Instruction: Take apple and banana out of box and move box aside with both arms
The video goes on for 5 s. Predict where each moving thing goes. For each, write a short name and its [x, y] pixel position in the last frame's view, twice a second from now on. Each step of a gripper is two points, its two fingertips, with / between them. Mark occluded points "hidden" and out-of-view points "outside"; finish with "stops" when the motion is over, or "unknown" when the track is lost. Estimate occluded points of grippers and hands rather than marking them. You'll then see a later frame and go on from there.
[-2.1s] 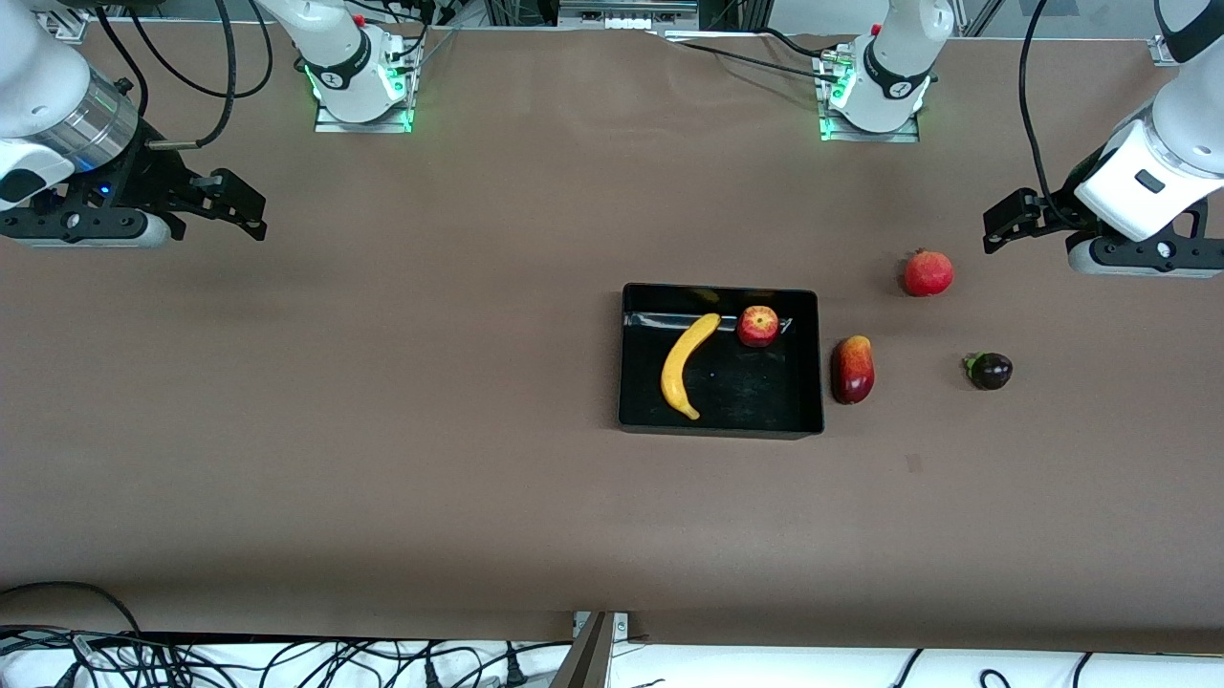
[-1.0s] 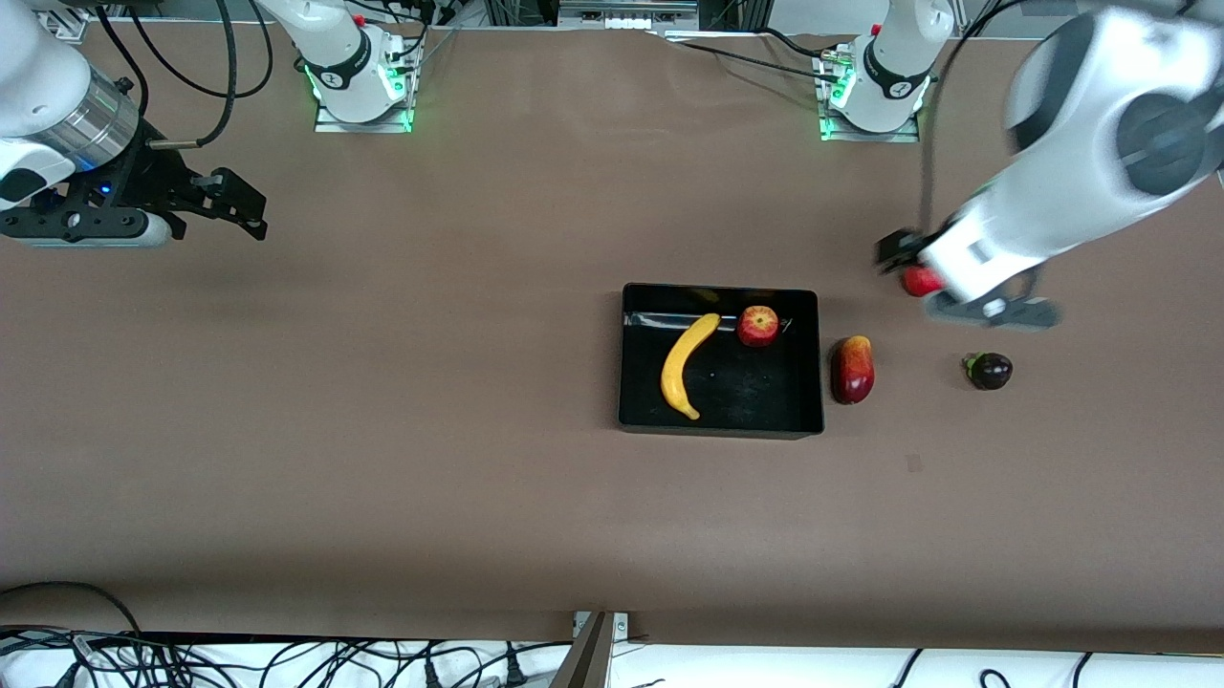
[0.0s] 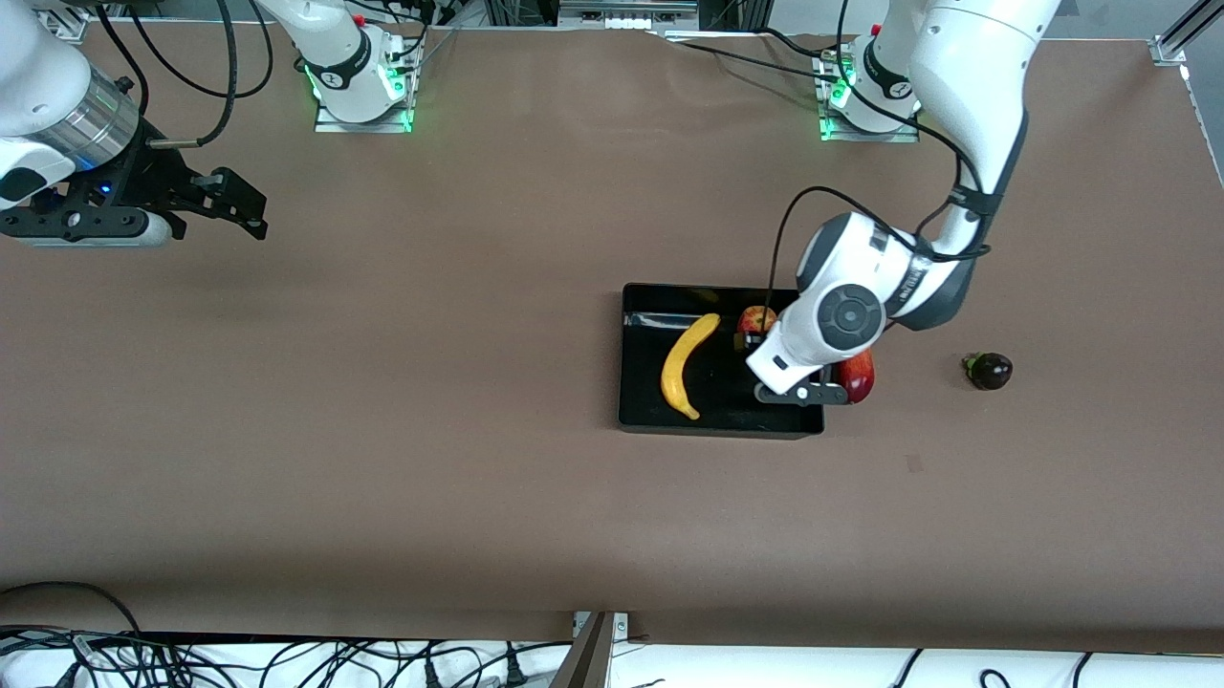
red-yellow apple: [759, 325] hidden hidden [853, 340] hidden hidden [876, 304] hidden [876, 304] stops
yellow banana: [685, 365] [685, 365] [685, 365] [685, 365] [685, 365] [685, 365] [685, 365] [685, 365] [685, 365] [687, 365] [723, 369]
robot's left gripper: [748, 345]/[801, 346] [726, 328]/[773, 328] [735, 335]/[770, 335] [833, 344]/[874, 346] [871, 314]/[908, 320] [850, 303]/[892, 311] [852, 322]/[907, 334] [733, 338]/[786, 350] [664, 357]/[714, 366] [661, 360]/[709, 368] [680, 373]/[698, 375]
robot's right gripper: [188, 234]/[262, 234] [189, 234]/[263, 234] [190, 234]/[264, 234] [190, 234]/[264, 234] [202, 233]/[277, 231] [208, 232]/[283, 229] stops

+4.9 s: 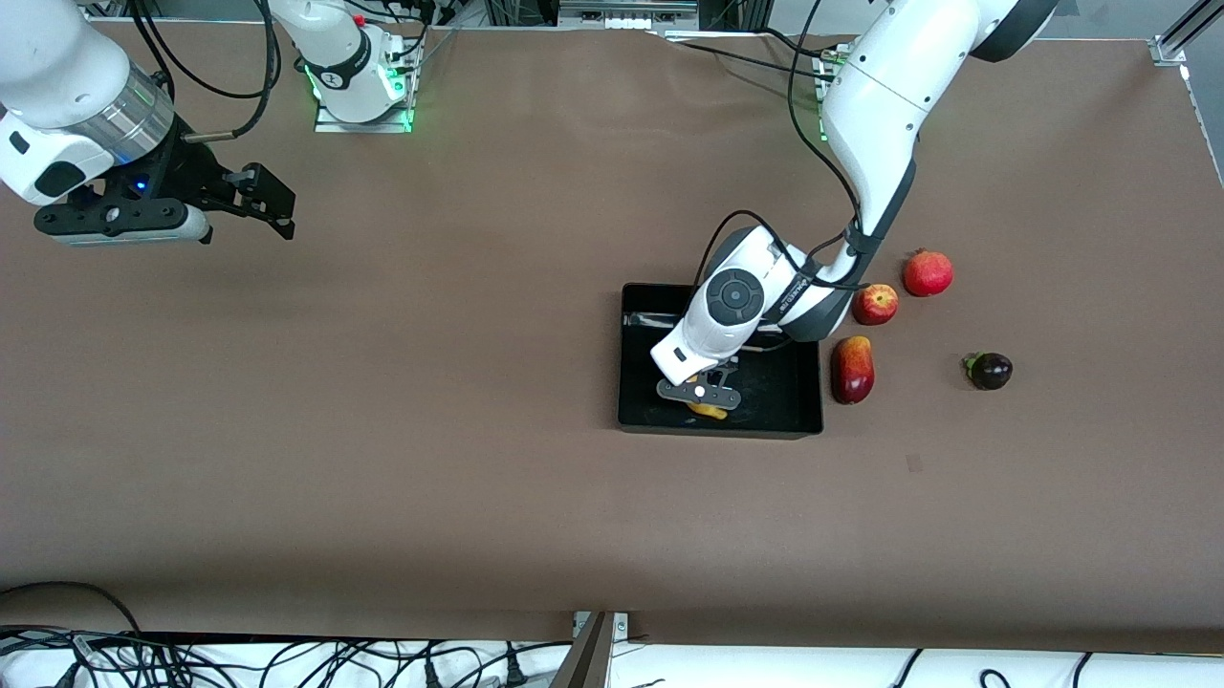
yellow banana: [696, 367] [790, 374] [891, 389] [937, 405] [920, 405] stops
black plastic box: [721, 361] [721, 364] [721, 365] [721, 365] [721, 365] [721, 365] [721, 365] [721, 365] [718, 365] [670, 394] [525, 410]
robot's left gripper: [674, 367]/[700, 371] [722, 381]/[741, 382] [889, 397]/[910, 401] [903, 402]/[924, 409] [911, 410]/[966, 429] [974, 367]/[1049, 383] [1004, 296]/[1087, 305] [997, 276]/[1077, 283] stops
robot's right gripper: [214, 238]/[289, 235] [214, 239]/[289, 235] [215, 239]/[290, 235] [277, 263]/[349, 252] [319, 283]/[385, 272] [455, 309]/[514, 299] [590, 324]/[643, 323] [593, 328]/[640, 330] [619, 324]/[625, 325] [574, 350]/[575, 350] [417, 384]/[419, 384]

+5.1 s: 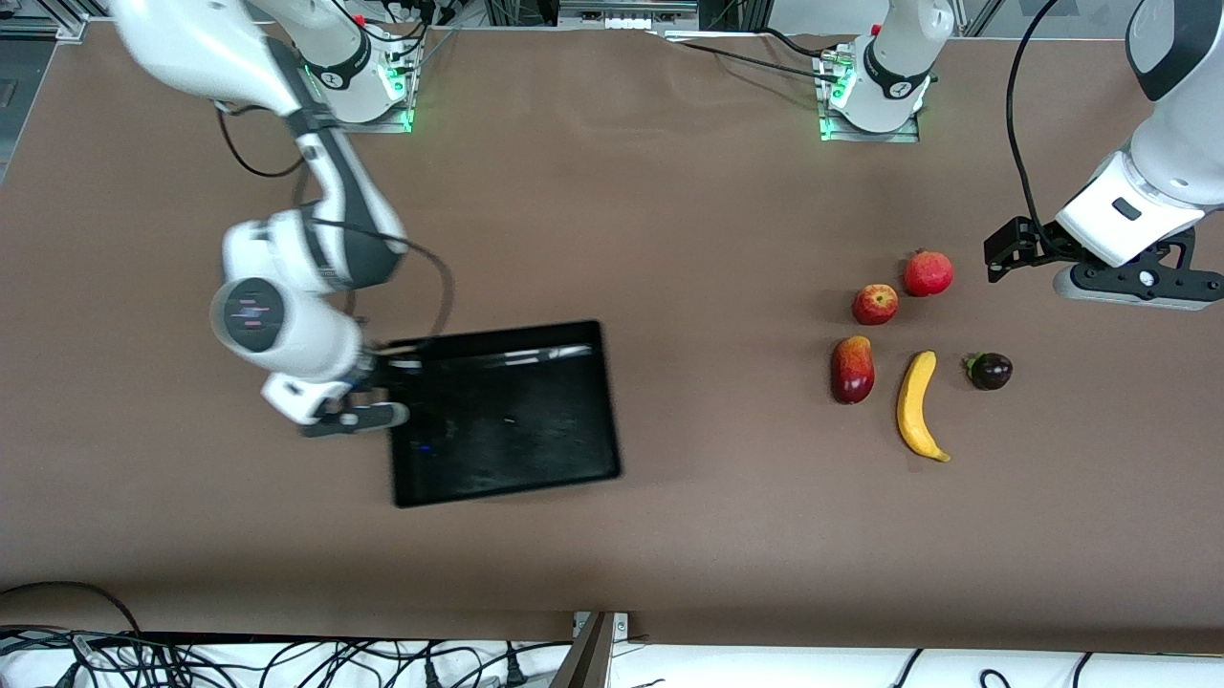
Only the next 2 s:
black plastic box: [501, 413] [395, 385] [365, 371] stops
robot's right gripper: [392, 382]/[394, 382] [300, 353]/[302, 353] [283, 342]/[285, 342] [270, 346]/[282, 344] [187, 322]/[248, 311]

